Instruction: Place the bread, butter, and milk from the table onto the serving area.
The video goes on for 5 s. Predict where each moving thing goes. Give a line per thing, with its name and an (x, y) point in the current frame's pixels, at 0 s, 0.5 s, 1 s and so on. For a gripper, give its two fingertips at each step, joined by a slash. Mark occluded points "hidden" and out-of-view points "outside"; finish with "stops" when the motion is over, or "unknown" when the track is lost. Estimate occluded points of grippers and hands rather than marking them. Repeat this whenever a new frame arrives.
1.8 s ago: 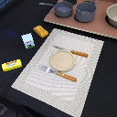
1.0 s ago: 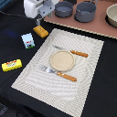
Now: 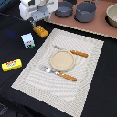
golden bread loaf: (41, 32) (41, 32) (41, 32) (41, 32) (42, 31) (44, 24) (48, 16) (52, 11) (54, 12) (58, 24) (65, 41)
gripper: (35, 25)/(47, 20) (36, 29)/(48, 24) (36, 32)/(48, 27) (37, 33)/(47, 28) (39, 32)/(46, 29) (42, 24)/(49, 21) (44, 16)/(53, 13) (47, 9)/(57, 6) (48, 6)/(59, 3) (50, 22)/(62, 20) (59, 42)/(70, 39)

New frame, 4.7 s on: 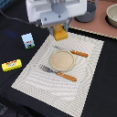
golden bread loaf: (60, 31) (68, 48) (68, 54) (65, 58) (64, 58) stops
gripper: (53, 31)/(64, 28) (62, 47)/(73, 44) (63, 54)/(73, 52) (61, 57)/(70, 55) (58, 57)/(73, 54) (52, 49)/(70, 46) (34, 46)/(53, 45) (18, 53)/(37, 53) (8, 58)/(27, 55) (8, 62)/(23, 51) (9, 65)/(16, 50)

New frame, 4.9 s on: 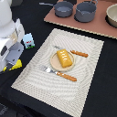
yellow butter box: (12, 65) (12, 65) (12, 65) (12, 65) (13, 64) (19, 61) (26, 61) (33, 68) (37, 73) hidden (47, 85)
gripper: (9, 64)/(18, 50) (10, 66)/(12, 52) (11, 68)/(13, 55) (12, 69)/(13, 57) (12, 66)/(13, 60) (16, 62)/(18, 57) (23, 63)/(26, 57) (32, 71)/(33, 65) (39, 81)/(40, 74) (46, 87)/(47, 80) (46, 89)/(54, 72)

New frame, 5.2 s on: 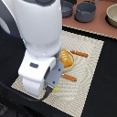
gripper: (44, 84)/(52, 67) (40, 74)/(48, 58) (39, 65)/(46, 50) (36, 54)/(43, 40) (34, 46)/(42, 34) (31, 42)/(45, 34) (25, 38)/(40, 32) (21, 38)/(36, 32) (20, 39)/(34, 34) (20, 41)/(34, 36) (22, 42)/(34, 37)

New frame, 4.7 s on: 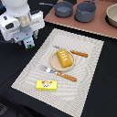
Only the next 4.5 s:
light blue milk carton: (28, 41) (28, 41) (35, 31) (47, 26) (57, 24) (65, 30) (70, 35) (71, 38) stops
gripper: (21, 42)/(34, 36) (23, 41)/(33, 37) (30, 30)/(39, 26) (42, 21)/(51, 17) (52, 24)/(60, 19) (61, 30)/(69, 25) (68, 36)/(75, 31) (68, 39)/(76, 32) (68, 32)/(79, 24) (69, 27)/(80, 19)

